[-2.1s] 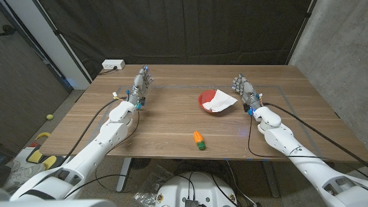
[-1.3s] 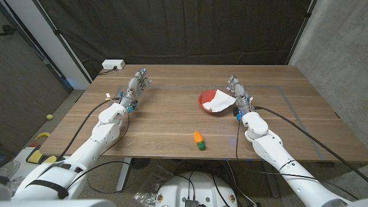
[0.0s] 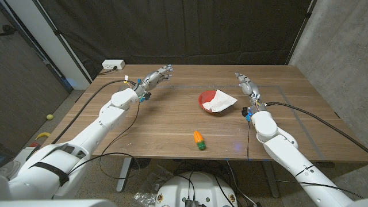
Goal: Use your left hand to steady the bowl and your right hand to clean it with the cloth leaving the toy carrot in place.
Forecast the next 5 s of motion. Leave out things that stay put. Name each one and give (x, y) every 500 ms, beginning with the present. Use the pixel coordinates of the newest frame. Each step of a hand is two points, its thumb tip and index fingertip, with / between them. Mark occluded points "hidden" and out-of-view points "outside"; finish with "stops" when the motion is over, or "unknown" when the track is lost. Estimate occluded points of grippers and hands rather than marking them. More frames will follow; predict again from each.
left hand: (167, 68)/(171, 65) (177, 69)/(179, 66) (188, 73)/(185, 67) (196, 78)/(194, 72) (200, 84)/(198, 78) (204, 90)/(199, 83) (206, 94)/(198, 86) (207, 96)/(198, 91) (207, 98)/(197, 95) stops
right hand: (239, 77)/(235, 72) (238, 76)/(237, 72) (235, 74)/(240, 72) (235, 75)/(242, 72) (237, 76)/(244, 73) (238, 77)/(245, 74) (240, 78)/(246, 75) (241, 79)/(247, 76) (244, 80)/(249, 79) (246, 82)/(251, 80) (248, 82)/(252, 81)

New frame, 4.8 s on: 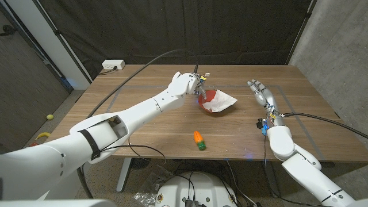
red bowl: (212, 101) (212, 101) (211, 101) (210, 101) (210, 99) (210, 95) (211, 90) (210, 87) (211, 85) stops
white cloth: (220, 102) (220, 102) (219, 102) (218, 102) (217, 102) (218, 98) (219, 93) (219, 90) stops
left hand: (205, 99)/(197, 97) (204, 98)/(197, 98) (205, 97)/(199, 98) (204, 96)/(199, 97) (204, 93)/(200, 94) (205, 89)/(201, 90) (206, 84)/(202, 85) (205, 81)/(201, 82) stops
right hand: (248, 82)/(252, 81) (249, 83)/(253, 81) (250, 83)/(254, 82) (251, 84)/(255, 82) (249, 85)/(254, 83) (249, 87)/(253, 85) (248, 89)/(250, 86) (243, 88)/(243, 86) (233, 86)/(235, 87) (226, 88)/(231, 89) (226, 92)/(231, 91)

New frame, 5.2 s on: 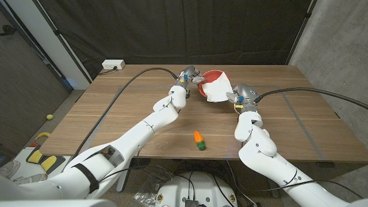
red bowl: (213, 83) (212, 84) (212, 83) (213, 82) (214, 81) (215, 81) (216, 81) (217, 80) (218, 77) (219, 74) (219, 69)
white cloth: (218, 89) (218, 88) (231, 79) (235, 84) (239, 89) (237, 91) (229, 90) (226, 89) (223, 89) (221, 89) (219, 88)
left hand: (206, 78)/(203, 79) (205, 78)/(202, 79) (206, 78)/(202, 79) (207, 78)/(203, 78) (208, 77)/(204, 77) (209, 77)/(205, 76) (210, 77)/(207, 76) (211, 77)/(207, 75) (212, 75)/(208, 73) (213, 72)/(209, 71) (212, 70)/(209, 69)
right hand: (227, 94)/(231, 91) (228, 94)/(232, 93) (237, 87)/(241, 87) (241, 85)/(244, 86) (246, 83)/(248, 84) (243, 82)/(245, 82) (234, 79)/(237, 78) (230, 77)/(233, 77) (227, 78)/(231, 78) stops

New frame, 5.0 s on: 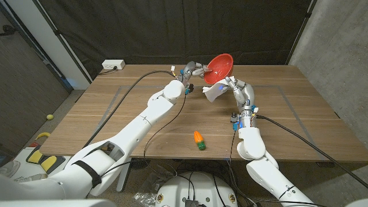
red bowl: (219, 69) (219, 71) (219, 70) (221, 68) (219, 74) (219, 75) (217, 70) (215, 65) (213, 63) (211, 66) (208, 69)
white cloth: (219, 89) (219, 86) (223, 81) (230, 77) (233, 73) (232, 72) (228, 76) (225, 79) (226, 81) (230, 80) (236, 78)
left hand: (212, 70)/(209, 69) (213, 73)/(210, 72) (212, 74)/(209, 73) (214, 76)/(210, 74) (213, 80)/(210, 77) (213, 81)/(209, 78) (213, 76)/(209, 74) (212, 73)/(207, 71) (209, 72)/(205, 70) (205, 74)/(201, 73) (200, 77)/(197, 76)
right hand: (226, 78)/(231, 78) (228, 75)/(232, 76) (232, 69)/(235, 69) (239, 65)/(238, 66) (239, 60)/(236, 61) (238, 59)/(235, 61) (233, 66)/(231, 66) (233, 71)/(230, 71) (235, 72)/(232, 73) (237, 70)/(236, 71) (238, 68)/(240, 69)

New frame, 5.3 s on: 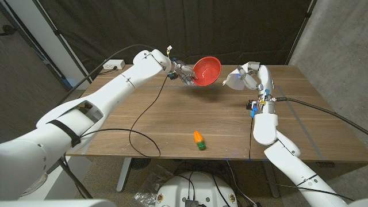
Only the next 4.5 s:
red bowl: (206, 71) (203, 76) (200, 81) (193, 85) (189, 89) (188, 93) (188, 98) (186, 101) stops
white cloth: (239, 77) (239, 77) (238, 77) (235, 78) (228, 83) (219, 95) (221, 97) (221, 98) (220, 100) (219, 100)
left hand: (197, 78)/(194, 78) (193, 81)/(190, 81) (190, 84)/(186, 84) (182, 86)/(177, 86) (178, 88)/(173, 89) (177, 91)/(171, 93) (177, 94)/(171, 95) (175, 97)/(170, 98) (178, 95)/(171, 97) (181, 87)/(170, 82)
right hand: (239, 67)/(242, 67) (237, 72)/(239, 70) (235, 78)/(235, 73) (229, 86)/(229, 78) (224, 93)/(224, 87) (225, 97)/(224, 93) (228, 98)/(227, 94) (224, 98)/(228, 93) (219, 97)/(230, 86) (216, 94)/(230, 82)

